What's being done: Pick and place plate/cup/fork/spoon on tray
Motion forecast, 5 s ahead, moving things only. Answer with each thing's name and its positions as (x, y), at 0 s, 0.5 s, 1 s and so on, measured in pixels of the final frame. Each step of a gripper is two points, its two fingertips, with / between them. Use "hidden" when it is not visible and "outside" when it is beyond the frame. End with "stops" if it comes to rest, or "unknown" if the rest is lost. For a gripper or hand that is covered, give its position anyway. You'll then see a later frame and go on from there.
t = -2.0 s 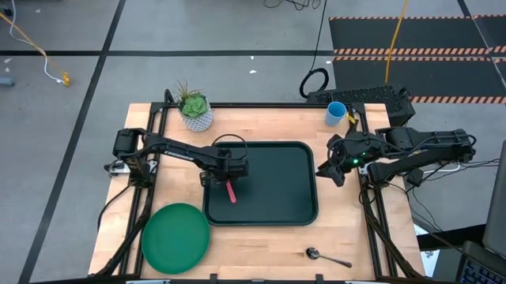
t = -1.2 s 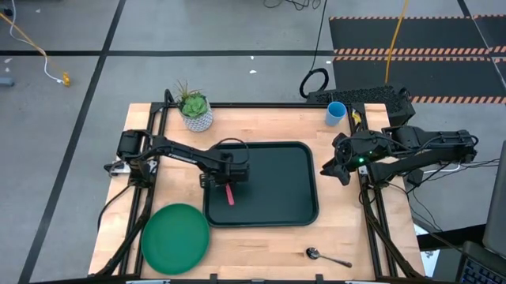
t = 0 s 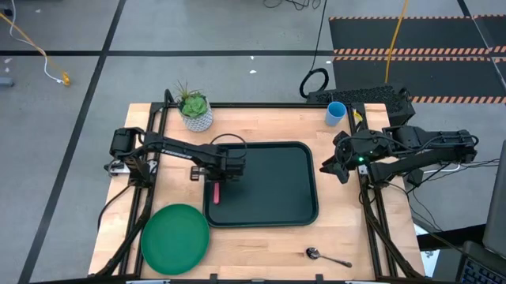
robot's left gripper: (216, 179)/(218, 180) (216, 184)/(218, 184) (216, 182)/(218, 182) (217, 182)/(222, 183) (219, 182)/(224, 182) (208, 172)/(213, 173) (197, 170)/(202, 172) (189, 175)/(193, 177) (197, 179)/(202, 181) (192, 182)/(196, 185) (190, 180)/(190, 180)
robot's right gripper: (320, 169)/(322, 165) (320, 169)/(322, 165) (320, 169)/(322, 165) (320, 169)/(322, 165) (320, 169)/(322, 165) (317, 167)/(321, 164) (309, 184)/(314, 183) (311, 179)/(317, 179) (314, 179)/(320, 178) (317, 179)/(323, 178) (321, 179)/(322, 179)

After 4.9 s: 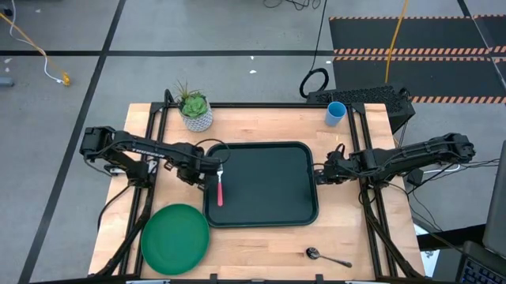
robot's left gripper: (189, 180)/(189, 180) (189, 188)/(189, 188) (194, 188)/(195, 188) (200, 182)/(200, 183) (206, 178)/(206, 179) (205, 175)/(206, 175) (197, 177)/(197, 177) (193, 175)/(194, 176) (180, 192)/(180, 193) (171, 192)/(171, 202) (172, 203)/(172, 213)
robot's right gripper: (320, 179)/(322, 179) (325, 180)/(325, 180) (321, 188)/(321, 188) (317, 186)/(317, 186) (317, 186)/(317, 186) (315, 186)/(315, 186) (312, 182)/(312, 182) (313, 186)/(313, 186) stops

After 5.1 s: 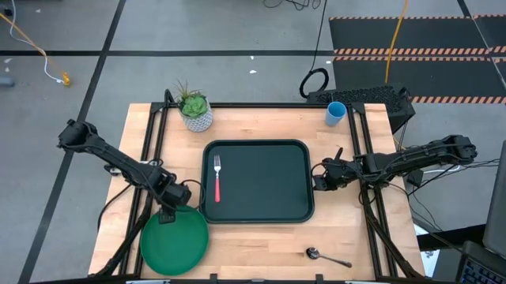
green plate: (175, 239) (172, 249) (208, 220) (241, 195) (254, 186) (259, 180) stops
robot's left gripper: (171, 206)/(171, 213) (167, 217)/(167, 218) (186, 207)/(187, 207) (213, 193)/(214, 193) (224, 188)/(224, 188) (227, 181)/(229, 180) (228, 179)/(231, 179) (228, 180)/(231, 180) (228, 124)/(229, 127) (204, 114)/(204, 117) (208, 118)/(209, 121)
robot's right gripper: (312, 188)/(312, 188) (312, 187)/(312, 187) (312, 187)/(312, 187) (312, 187)/(312, 187) (312, 188)/(312, 188) (310, 187)/(310, 187) (310, 187)/(310, 187) (304, 177)/(304, 177) (328, 118)/(328, 118) (322, 86)/(322, 86) (317, 98)/(322, 96)

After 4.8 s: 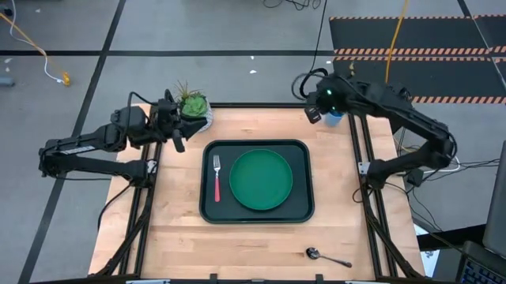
blue cup: (335, 114) (335, 114) (335, 114) (335, 114) (336, 115) (332, 118) (316, 130) (299, 145) (293, 153) stops
robot's left gripper: (206, 118)/(207, 121) (212, 119)/(213, 121) (213, 120)/(215, 122) (213, 120)/(215, 123) (214, 122)/(216, 124) (220, 125)/(222, 126) (224, 126)/(226, 128) (225, 130)/(227, 132) (226, 138)/(227, 140) stops
robot's right gripper: (317, 99)/(319, 98) (320, 102)/(329, 100) (322, 111)/(330, 108) (325, 114)/(333, 111) (327, 120)/(330, 119) (327, 116)/(328, 116) (314, 130)/(314, 130) (298, 148)/(298, 148) (295, 153)/(295, 153) (288, 152)/(289, 151) (285, 155)/(287, 152)

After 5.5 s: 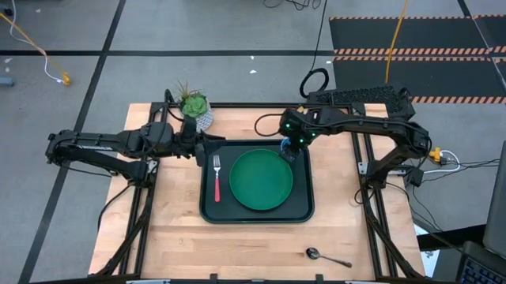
robot's left gripper: (226, 139)/(227, 141) (226, 139)/(227, 141) (225, 140)/(226, 143) (225, 140)/(226, 142) (225, 140)/(226, 142) (225, 140)/(226, 143) (225, 140)/(226, 142) (225, 140)/(226, 142) (225, 140)/(226, 142) (225, 141)/(226, 143) (220, 151)/(222, 154)
robot's right gripper: (284, 153)/(288, 148) (284, 153)/(288, 148) (289, 152)/(293, 146) (272, 148)/(276, 143) (267, 155)/(272, 151) (269, 154)/(274, 149) (275, 153)/(279, 148) (275, 153)/(280, 148) (271, 161)/(273, 154) (297, 177)/(301, 171) (310, 205)/(314, 198)

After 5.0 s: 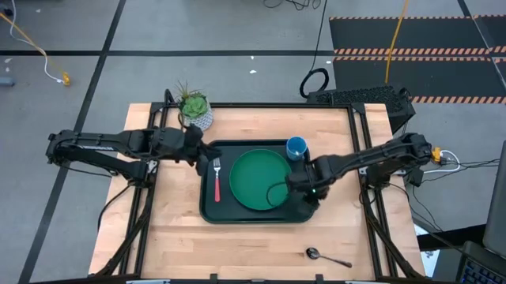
metal spoon: (327, 257) (327, 257) (327, 257) (327, 257) (327, 257) (327, 257) (327, 257) (327, 257) (327, 257) (328, 252) (326, 238)
robot's left gripper: (220, 151)/(222, 154) (221, 157)/(222, 160) (229, 160)/(232, 161) (241, 164)/(243, 165) (241, 167)/(244, 168) (241, 172)/(243, 173) (240, 177)/(242, 177) (239, 179)/(241, 180) stops
robot's right gripper: (310, 205)/(314, 198) (325, 236)/(328, 228) (330, 241)/(332, 232) (328, 252)/(330, 244) (325, 257)/(326, 249) (325, 259)/(325, 252) (325, 261)/(325, 253) (324, 264)/(323, 256) (323, 248)/(324, 244) (325, 248)/(325, 248) (316, 234)/(316, 234)

